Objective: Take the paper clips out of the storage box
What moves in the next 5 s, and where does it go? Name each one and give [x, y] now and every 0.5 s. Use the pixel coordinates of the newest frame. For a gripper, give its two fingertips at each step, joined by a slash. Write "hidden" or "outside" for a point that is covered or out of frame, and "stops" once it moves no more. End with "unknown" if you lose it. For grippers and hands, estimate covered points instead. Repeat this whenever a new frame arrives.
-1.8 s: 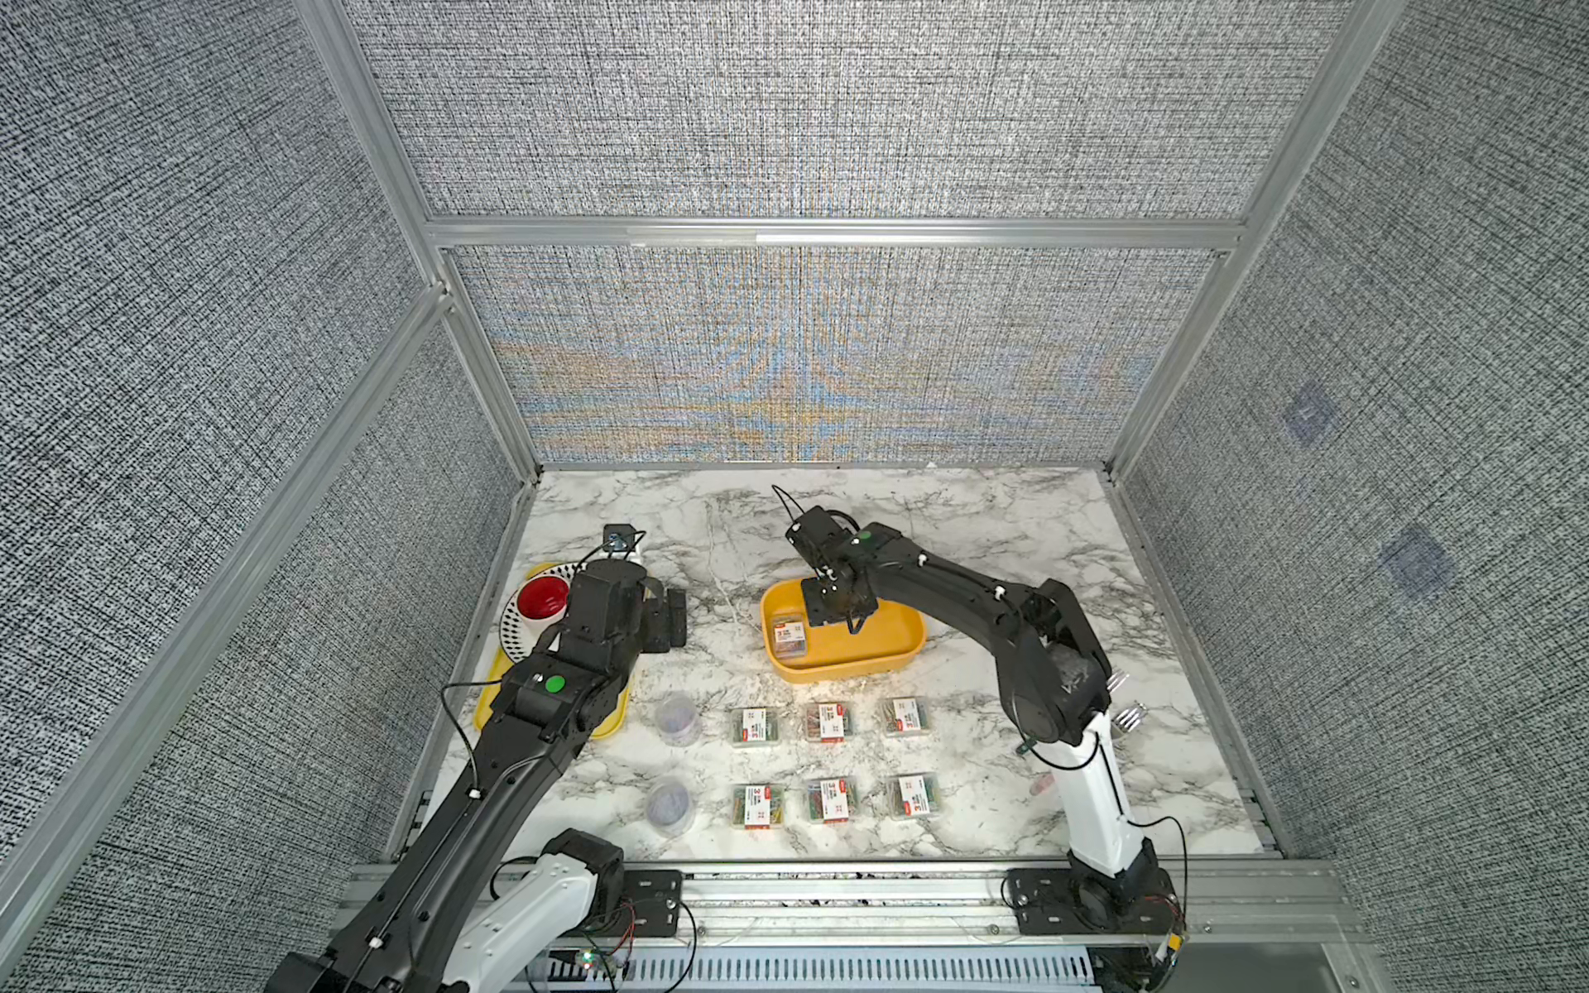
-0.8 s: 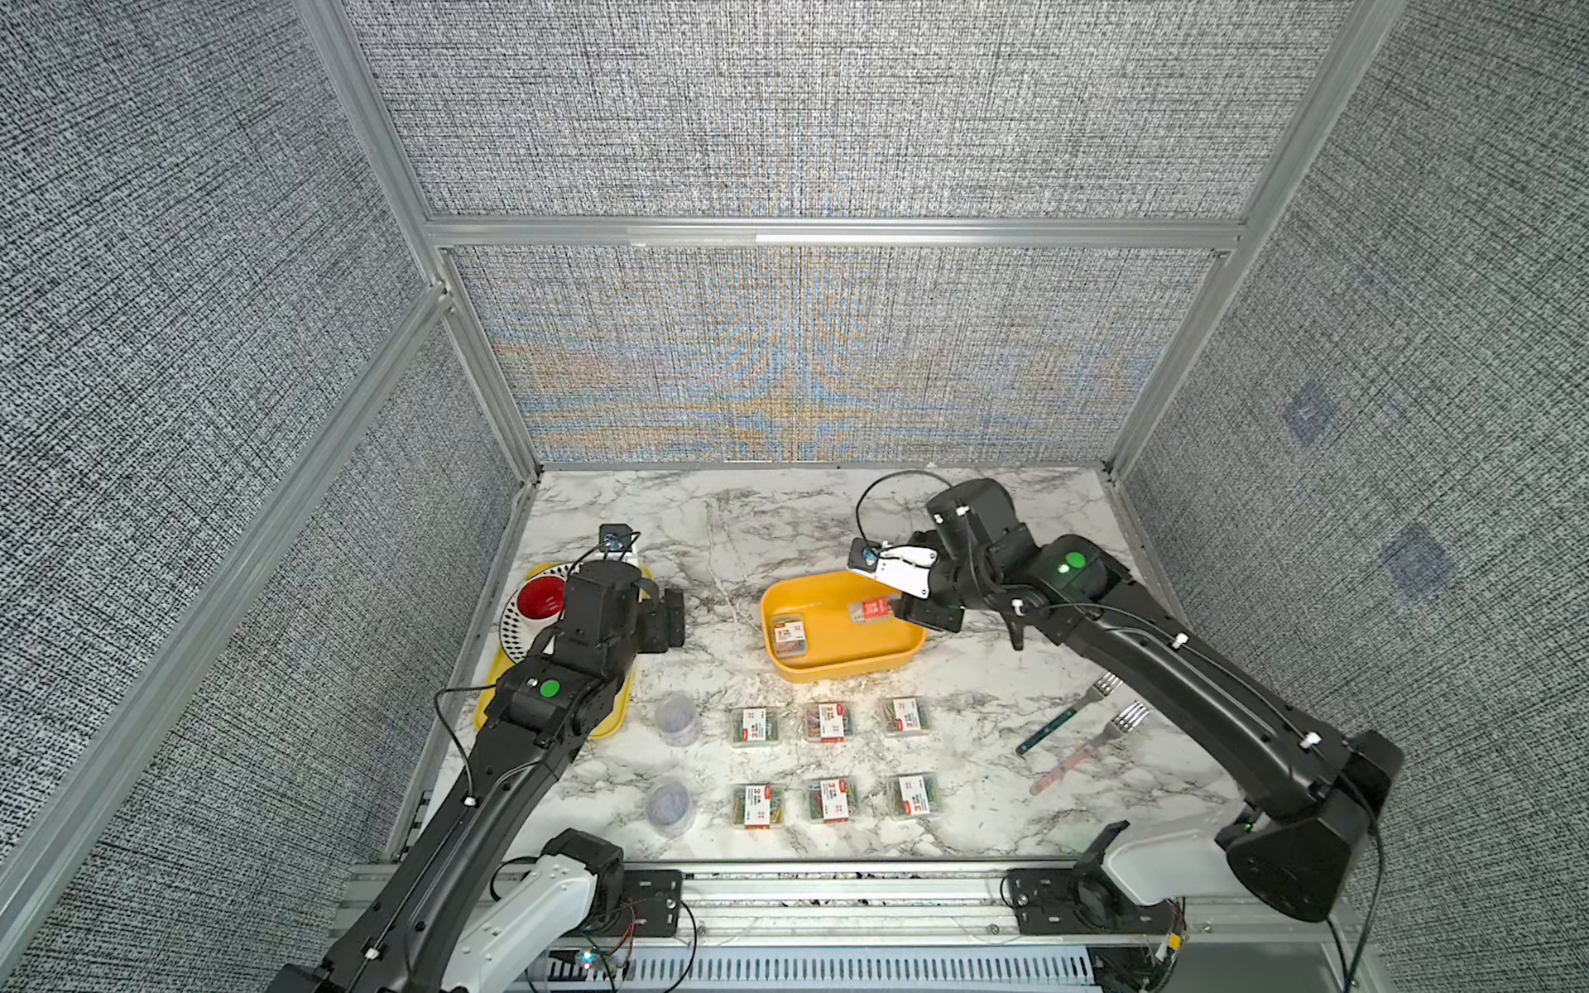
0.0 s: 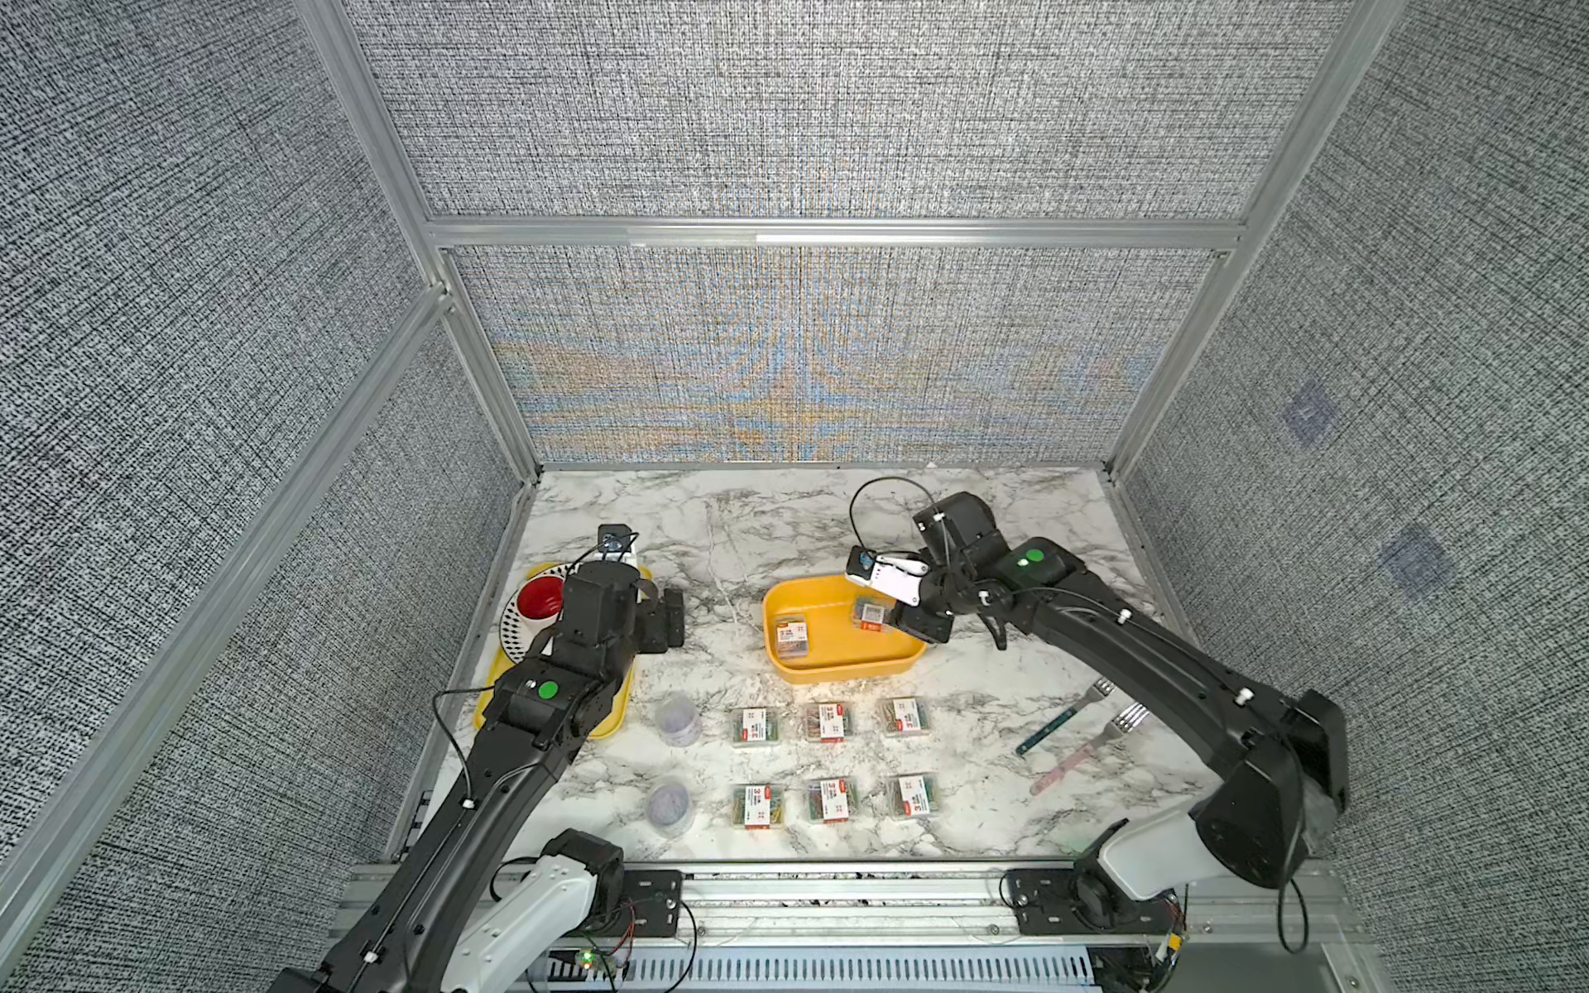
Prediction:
robot's right gripper: [888, 622]/[898, 585] [876, 638]/[886, 603] [876, 637]/[889, 601] [874, 630]/[886, 598] [873, 621]/[880, 603] [870, 616]/[877, 601] [869, 621]/[884, 591] [863, 644]/[877, 615] [856, 616]/[872, 586] [825, 597]/[849, 569] [816, 601]/[860, 588]

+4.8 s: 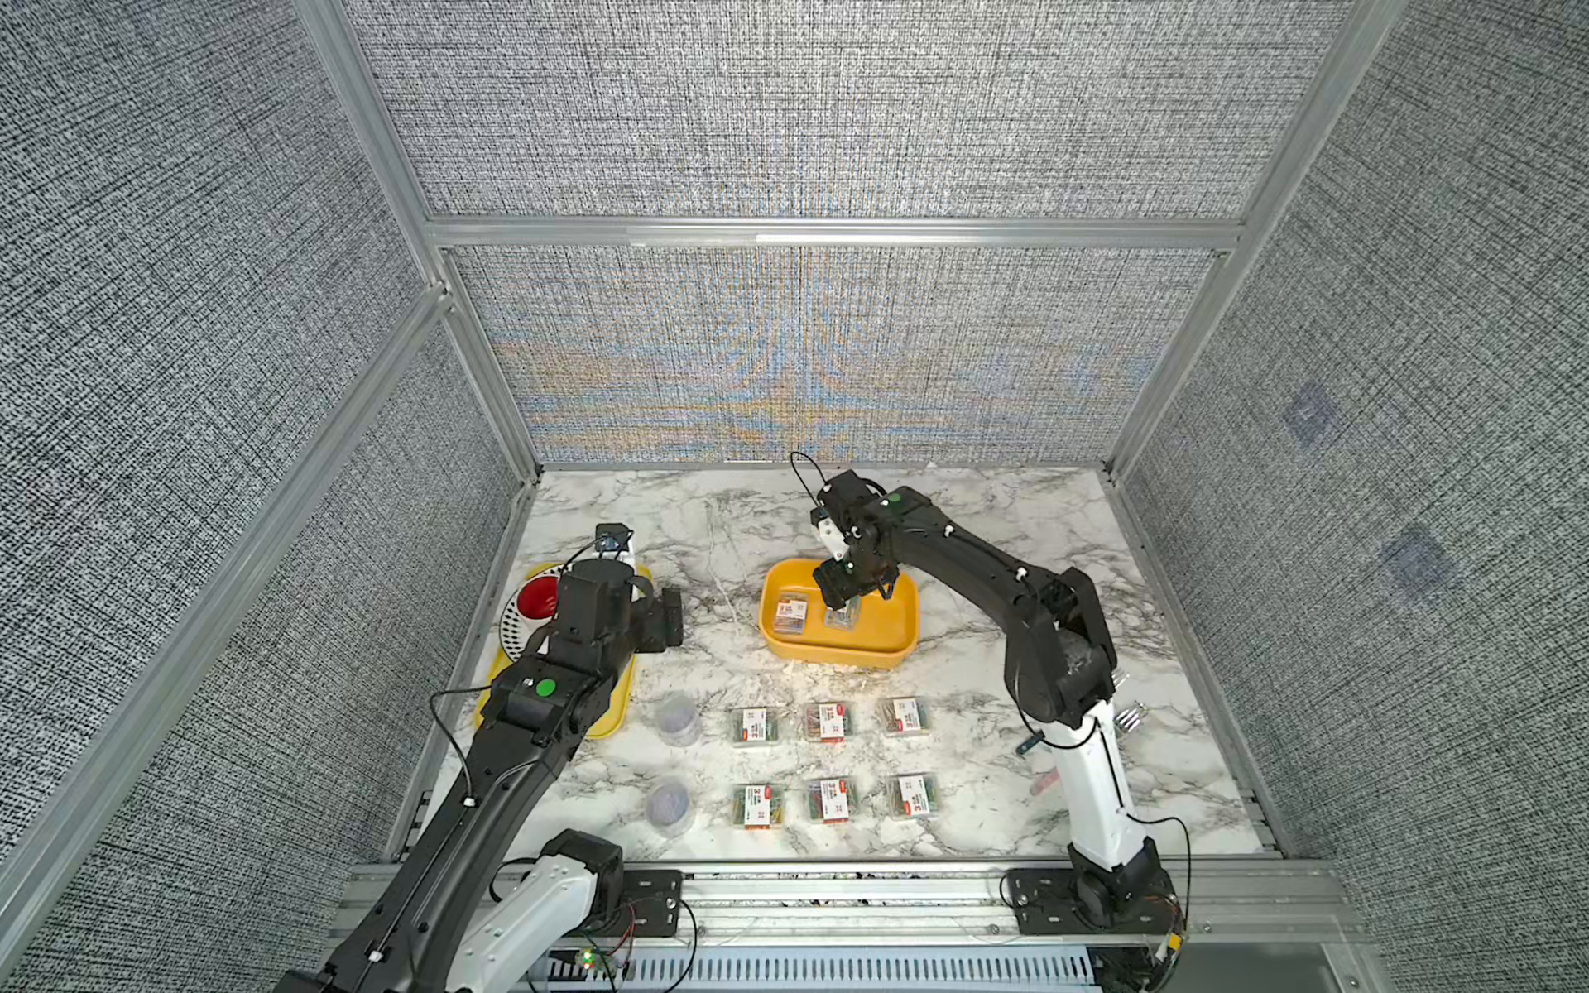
clear paper clip box: [842, 613] [842, 613] [842, 613] [839, 566] [843, 591] [859, 620] [871, 637] [875, 641] hidden [864, 658] hidden
robot's left gripper: [607, 594]/[672, 593] [606, 594]/[671, 592] [608, 594]/[673, 592] [638, 586]/[697, 593] [772, 610]/[816, 670] [839, 616]/[878, 691] [844, 596]/[886, 667] [863, 604]/[892, 659] [852, 613]/[880, 667] [852, 611]/[883, 660] [923, 646]/[972, 677]
robot's right gripper: [826, 601]/[862, 582] [819, 600]/[863, 593] [824, 610]/[859, 606] [824, 559]/[850, 557] [830, 593]/[839, 593] [863, 629]/[864, 628] [869, 639]/[868, 637] [868, 641]/[868, 639] [886, 604]/[890, 605] [1012, 508]/[1050, 522] [1142, 479]/[1211, 505]

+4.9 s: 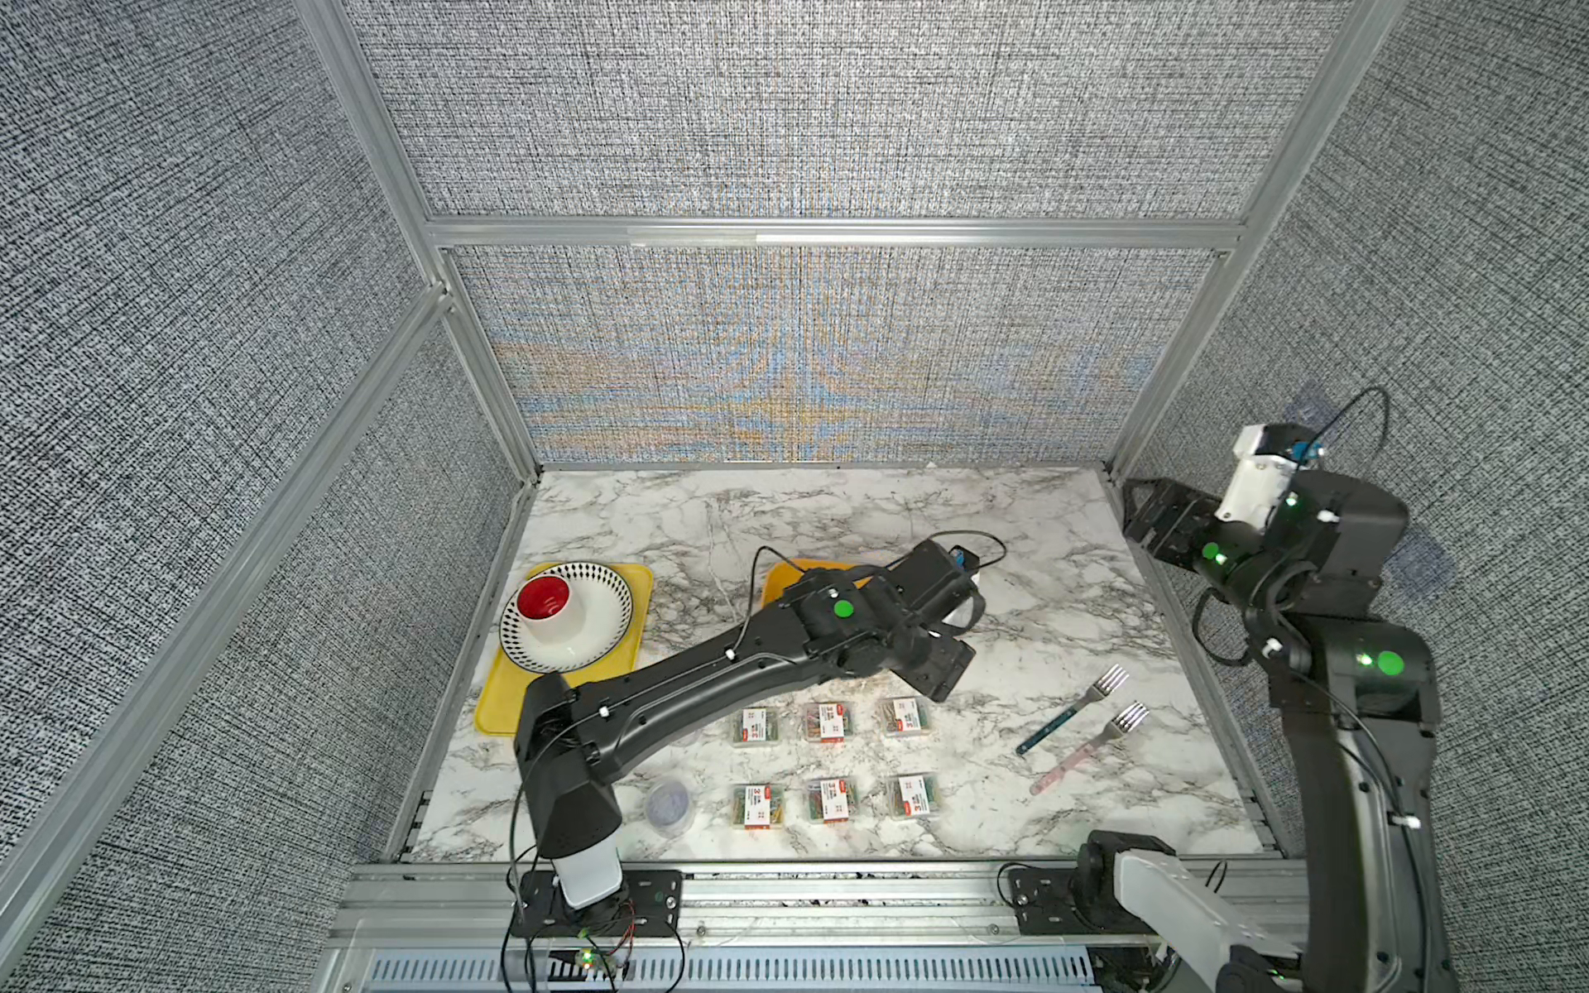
robot's left gripper: [914, 635]/[961, 669] [953, 692]/[1007, 706] [976, 705]/[1028, 709] [967, 710]/[1017, 711] [962, 715]/[1011, 714] [963, 716]/[1011, 714] [963, 716]/[1011, 714] [964, 717]/[1012, 714] [965, 717]/[1013, 715] [966, 715]/[1032, 712] [963, 714]/[1029, 711]
robot's right gripper: [1126, 483]/[1191, 507] [1200, 490]/[1284, 525] [1222, 510]/[1313, 550] [1208, 520]/[1300, 557] [1204, 525]/[1299, 562] [1201, 526]/[1297, 564] stops

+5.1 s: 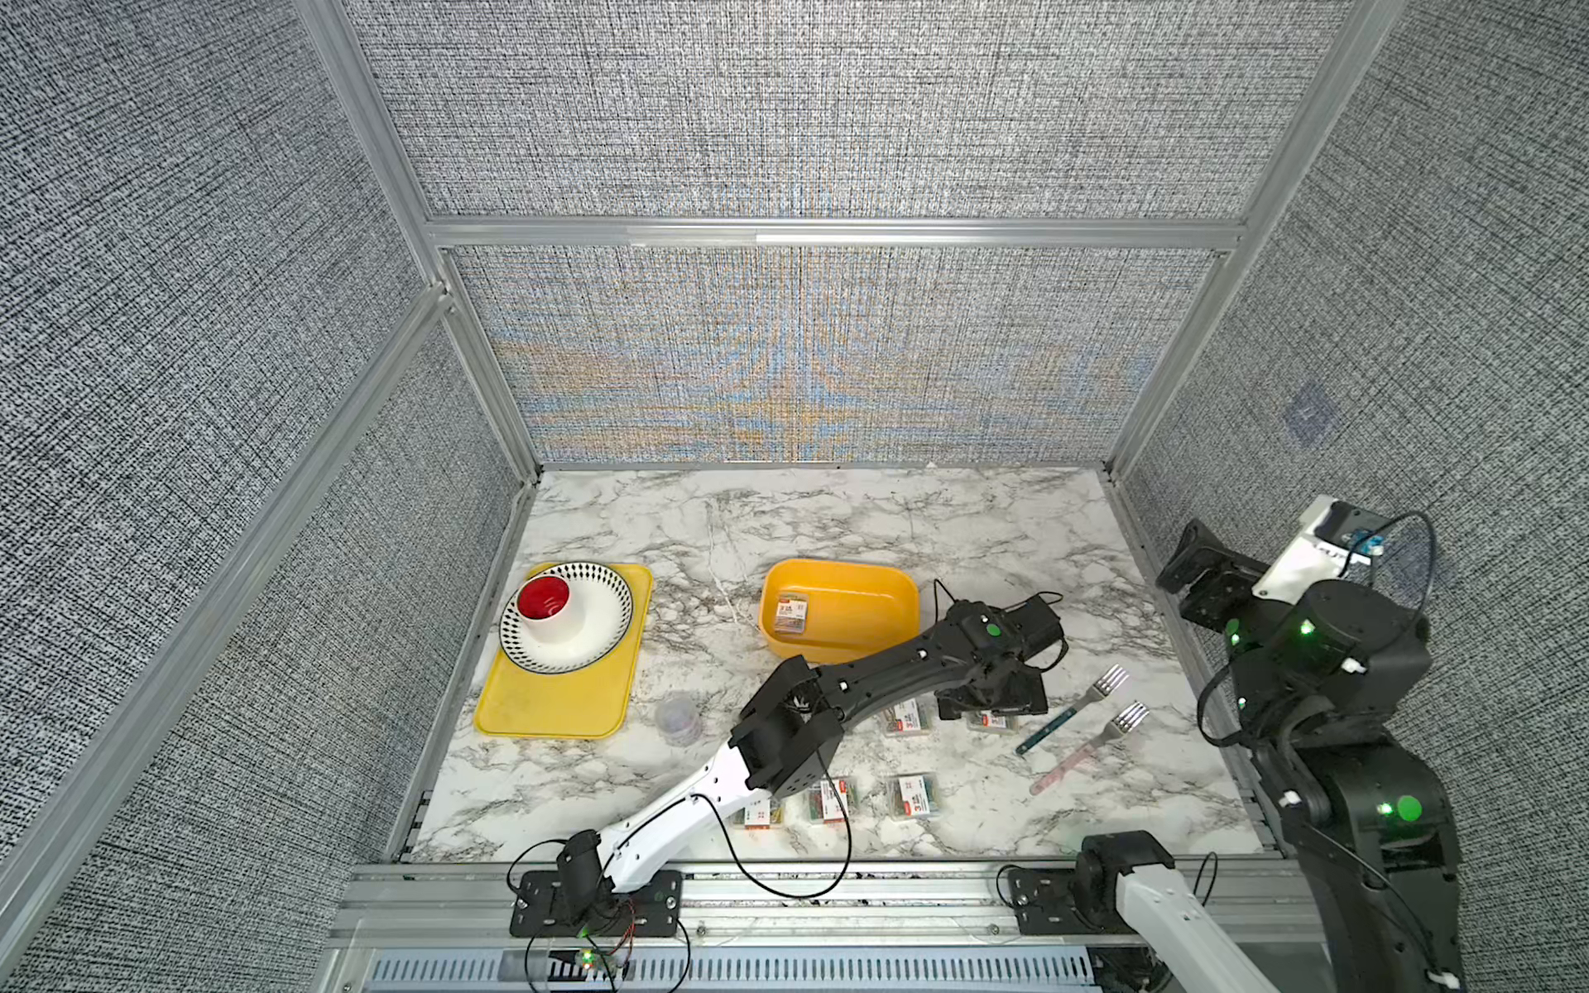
robot's left gripper: [962, 713]/[1028, 710] [960, 710]/[1025, 704] [969, 651]/[1040, 652] [898, 556]/[976, 574] [682, 533]/[756, 541] [585, 591]/[656, 590] stops
robot's right gripper: [1191, 522]/[1289, 558] [1188, 524]/[1284, 559] [1189, 517]/[1285, 553] [1142, 508]/[1224, 534] [1034, 512]/[1090, 515] [863, 542]/[902, 509] [794, 576]/[835, 563] [782, 567]/[821, 572] [774, 590]/[812, 600] [775, 600]/[813, 612] [779, 604]/[810, 614]

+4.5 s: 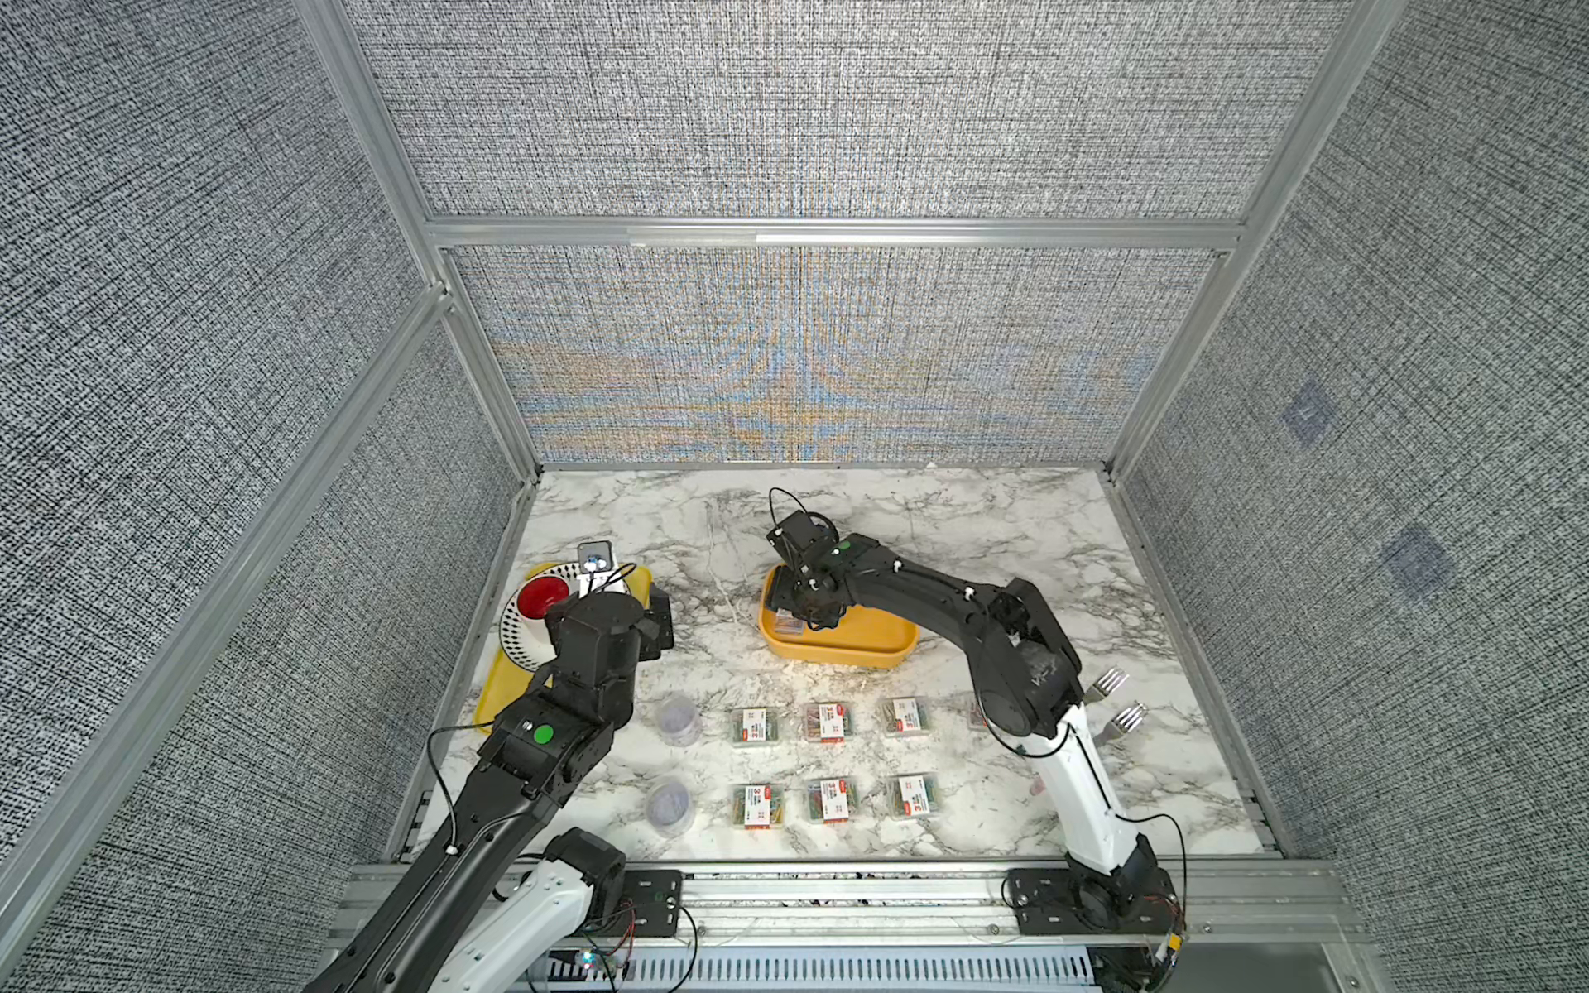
clear paper clip box: [790, 618] [792, 618] [794, 618] [810, 609] [836, 595] [878, 626] [945, 717] hidden hidden hidden hidden
robot's right gripper: [775, 600]/[813, 612] [779, 604]/[810, 614] [780, 602]/[815, 612] [784, 582]/[814, 590] [814, 526]/[846, 518] [871, 638]/[886, 605] [940, 736]/[938, 695] [983, 763]/[977, 723] [1000, 795]/[988, 756] [998, 804]/[986, 765] [994, 812]/[982, 774]

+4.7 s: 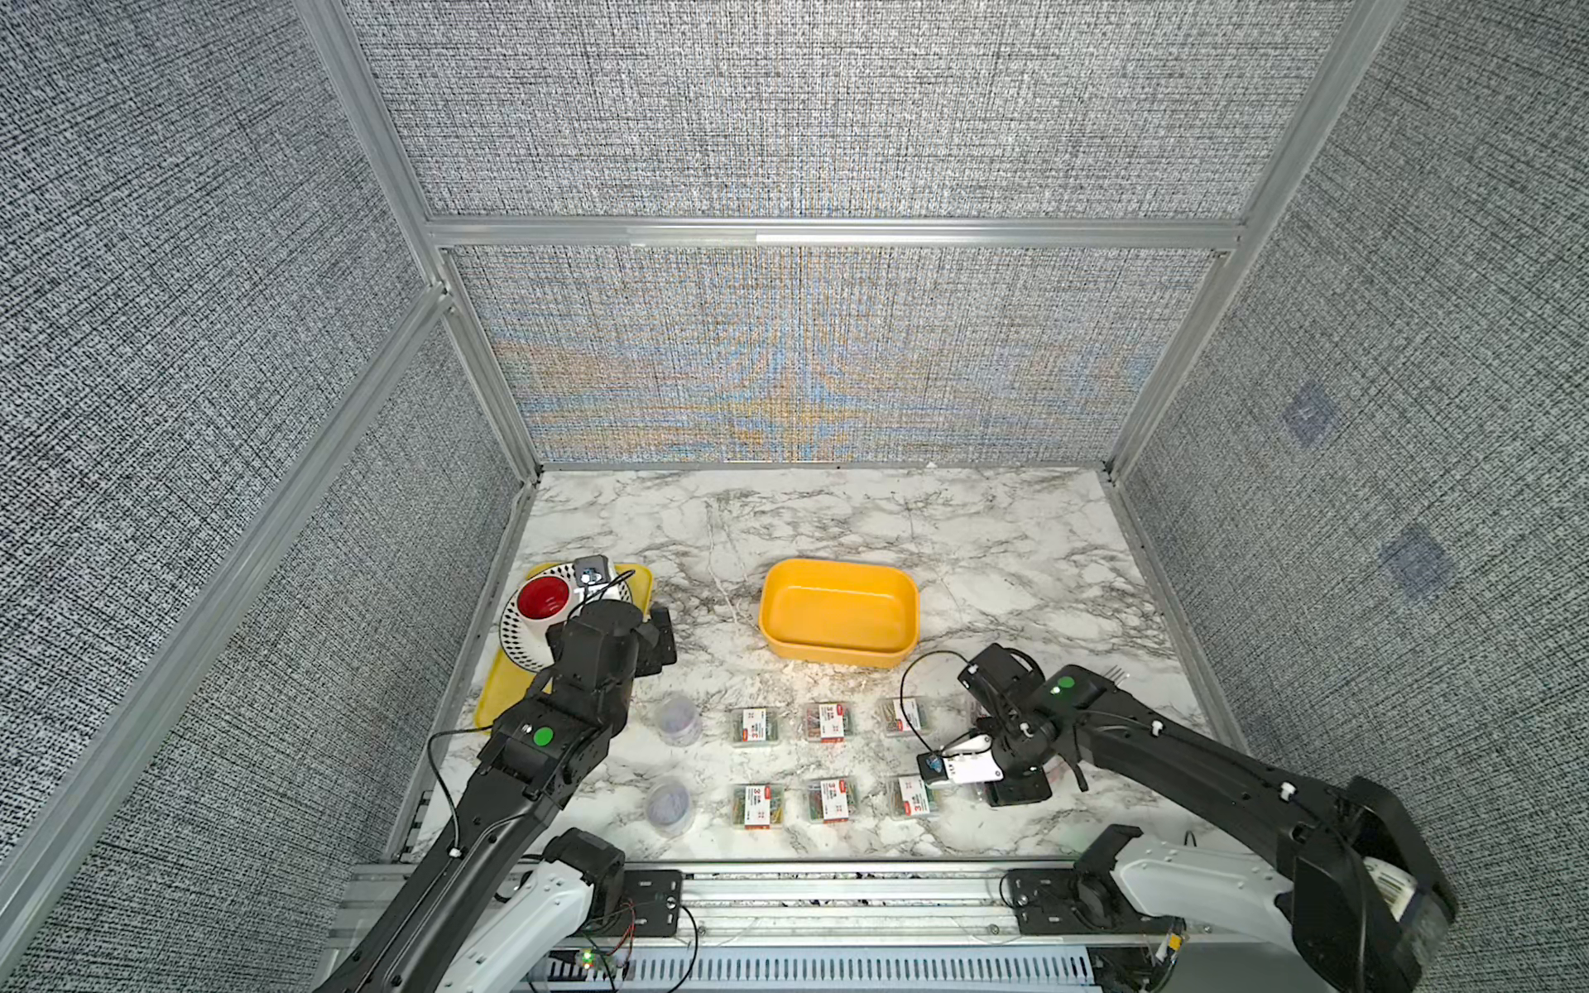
robot's left gripper: [587, 618]/[656, 607] [588, 618]/[657, 607] [588, 618]/[657, 607] [587, 618]/[657, 607] [586, 618]/[655, 607] [586, 618]/[655, 606] [586, 616]/[656, 606] [575, 602]/[648, 591] [578, 610]/[653, 595] [563, 643]/[633, 622] [534, 654]/[601, 629]
robot's right gripper: [991, 803]/[979, 764] [996, 815]/[983, 777] [994, 817]/[982, 778] [994, 818]/[982, 780] [996, 821]/[983, 778] [997, 823]/[982, 772] [982, 796]/[967, 724] [931, 706]/[940, 629] [970, 566]/[1038, 547] [1010, 617]/[1077, 620] [1031, 615]/[1097, 623]

